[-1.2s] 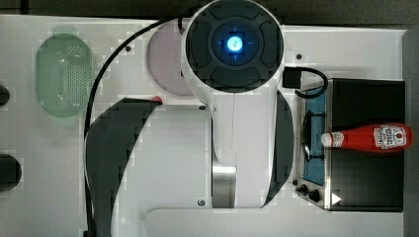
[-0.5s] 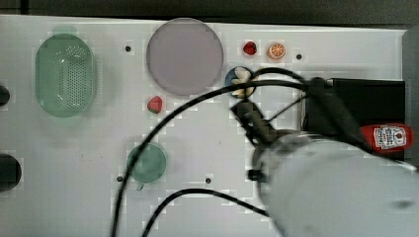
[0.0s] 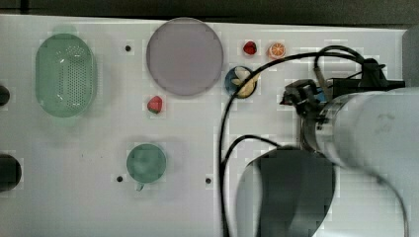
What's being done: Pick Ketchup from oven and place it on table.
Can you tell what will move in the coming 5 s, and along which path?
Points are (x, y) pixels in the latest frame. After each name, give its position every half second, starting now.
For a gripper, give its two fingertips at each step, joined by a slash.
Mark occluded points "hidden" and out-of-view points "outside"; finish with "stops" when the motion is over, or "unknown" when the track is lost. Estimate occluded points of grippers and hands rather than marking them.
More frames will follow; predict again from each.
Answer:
red ketchup bottle: hidden hidden (369, 138) (369, 140) (369, 134) (369, 133) (366, 125) hidden hidden hidden hidden
gripper: (315, 146)/(295, 102) (371, 148)/(366, 109) (389, 156)/(388, 119) (389, 161)/(389, 128) (380, 150)/(381, 118) (383, 147)/(384, 122) (377, 146)/(377, 119) (337, 96)/(329, 64) (234, 88)/(216, 62) (217, 110)/(198, 90) (219, 140)/(205, 124)

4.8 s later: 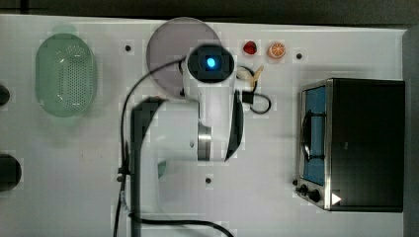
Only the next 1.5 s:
gripper: (214, 124)/(199, 107) (222, 144)/(208, 127) (226, 146)/(210, 125) (226, 131)/(205, 105)

